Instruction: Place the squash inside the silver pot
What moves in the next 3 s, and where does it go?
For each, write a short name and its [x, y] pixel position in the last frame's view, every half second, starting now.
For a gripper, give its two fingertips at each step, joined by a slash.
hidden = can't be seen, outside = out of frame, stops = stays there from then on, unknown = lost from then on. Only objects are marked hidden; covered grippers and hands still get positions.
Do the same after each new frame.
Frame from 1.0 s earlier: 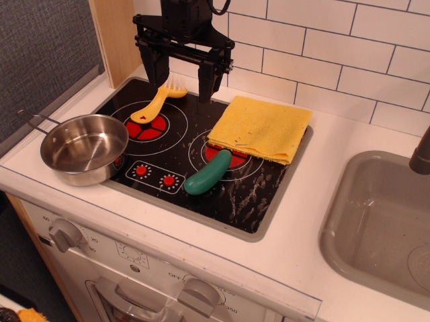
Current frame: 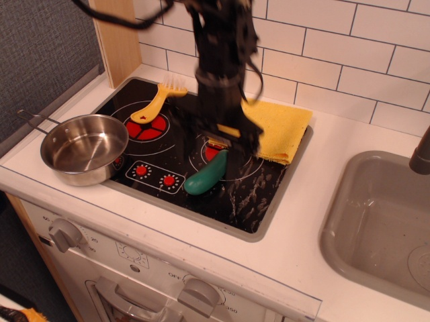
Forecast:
green toy squash: [209, 174] [208, 170] [206, 163] [126, 136] [69, 136] [98, 147] [98, 151]
black robot gripper: [185, 160]/[233, 177] [181, 177]/[221, 196] [180, 181]/[207, 195] [102, 156]/[128, 162] [41, 160]/[67, 164] [57, 148]/[97, 159] [77, 126]/[120, 140]

